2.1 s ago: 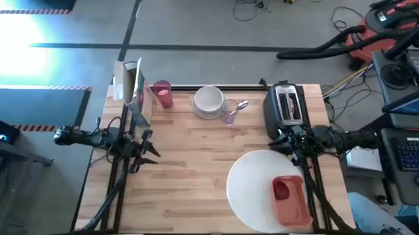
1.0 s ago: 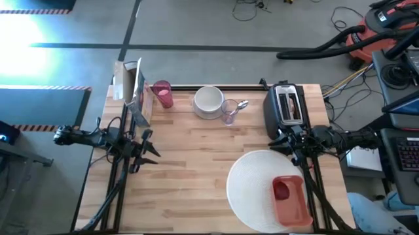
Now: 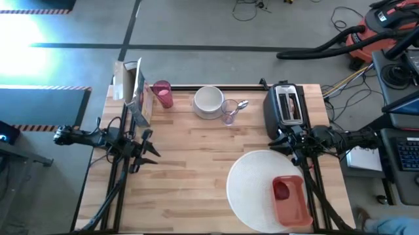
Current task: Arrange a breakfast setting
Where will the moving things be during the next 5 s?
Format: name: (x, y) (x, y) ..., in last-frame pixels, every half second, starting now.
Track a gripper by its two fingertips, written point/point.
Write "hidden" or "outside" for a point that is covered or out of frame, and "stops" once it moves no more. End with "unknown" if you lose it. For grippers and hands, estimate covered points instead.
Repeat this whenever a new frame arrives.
robot's left gripper: (160, 157)/(158, 163) (160, 157)/(158, 163) (160, 157)/(158, 163) (160, 157)/(158, 163) (160, 157)/(158, 163) (160, 157)/(158, 163) (160, 157)/(158, 163) (160, 157)/(158, 163) (159, 156)/(157, 162) (161, 135)/(160, 141) (165, 125)/(166, 129)

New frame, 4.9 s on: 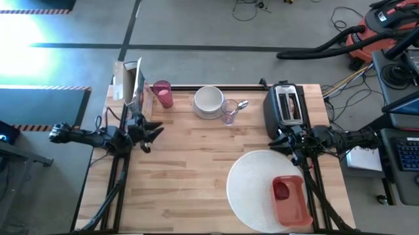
robot's left gripper: (163, 124)/(164, 128) (169, 126)/(170, 130) (177, 123)/(180, 127) (177, 120)/(181, 123) (180, 120)/(184, 123) (185, 119)/(189, 122) (189, 125)/(193, 128) (192, 125)/(195, 129) (203, 115)/(205, 120) (203, 110)/(206, 120) (205, 105)/(207, 115)

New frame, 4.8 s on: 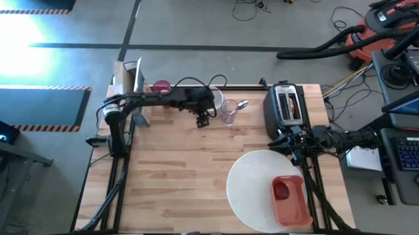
white bowl: (209, 99) (209, 99) (209, 99) (206, 97) (200, 96) (195, 105) (195, 122) (194, 135) (195, 141) stops
robot's left gripper: (204, 106)/(207, 116) (205, 106)/(206, 115) (205, 107)/(205, 110) (205, 108)/(206, 109) (202, 106)/(202, 106) (198, 120)/(198, 120) (201, 135)/(201, 135) (201, 147)/(201, 147) (201, 153)/(201, 154) (201, 151)/(204, 158) (203, 145)/(206, 153)

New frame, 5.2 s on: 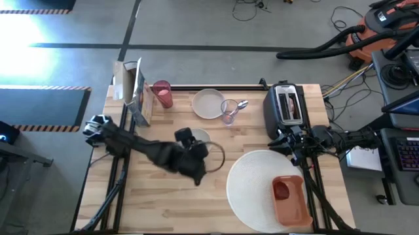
robot's left gripper: (202, 141)/(205, 150) (191, 136)/(196, 144) (175, 136)/(181, 143) (181, 144)/(184, 153) (181, 148)/(182, 157) (181, 149)/(181, 159) (182, 150)/(183, 160) (182, 155)/(181, 165) stops
robot's right gripper: (265, 150)/(264, 148) (265, 150)/(264, 148) (265, 150)/(264, 148) (265, 150)/(264, 148) (265, 149)/(264, 147) (265, 144)/(265, 142) (267, 134)/(266, 132) (269, 125)/(268, 124) (270, 124)/(270, 123) (272, 123)/(271, 121) (248, 133)/(249, 130)

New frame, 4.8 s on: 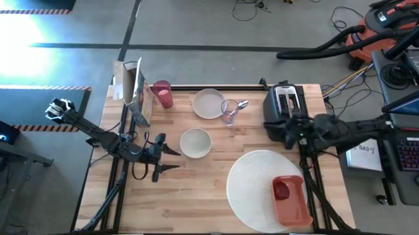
round white placemat: (268, 191) (268, 191) (268, 191) (268, 191) (268, 191) (268, 191) (260, 186) (253, 181) stops
orange rectangular dish: (291, 200) (291, 200) (291, 200) (291, 200) (291, 200) (291, 200) (284, 194) (276, 187) stops
red apple: (281, 191) (281, 191) (281, 191) (281, 191) (281, 191) (281, 191) (273, 184) (265, 177) stops
robot's right gripper: (256, 129)/(256, 128) (248, 138)/(250, 133) (243, 157)/(246, 153) (246, 174)/(249, 170) (249, 177)/(251, 175) (248, 176)/(250, 175) (242, 173)/(243, 172) (228, 163)/(229, 161) (224, 161)/(225, 159) (235, 179)/(236, 178) (237, 185)/(238, 183)

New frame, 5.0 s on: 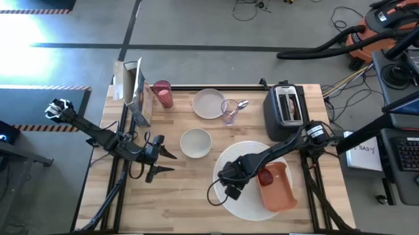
white bowl: (196, 143) (194, 142) (192, 141) (189, 139) stops
round white placemat: (253, 181) (245, 175) (238, 168) (231, 163) stops
orange rectangular dish: (276, 187) (268, 180) (259, 174) (252, 168) (250, 167) (252, 168) (253, 168) (253, 168) (253, 168) (253, 168) (250, 170)
red apple: (265, 177) (257, 171) (249, 165) (242, 160) (241, 159) (243, 160) (244, 160) (244, 160) (244, 160) (243, 160) (238, 166)
robot's right gripper: (237, 185)/(238, 183) (238, 183)/(238, 181) (226, 173)/(227, 171) (216, 163)/(217, 161) (213, 162)/(214, 160) (232, 167)/(234, 161) (232, 174)/(238, 167) (234, 176)/(241, 171) (236, 179)/(244, 174) (238, 180)/(240, 179) (245, 188)/(245, 188)

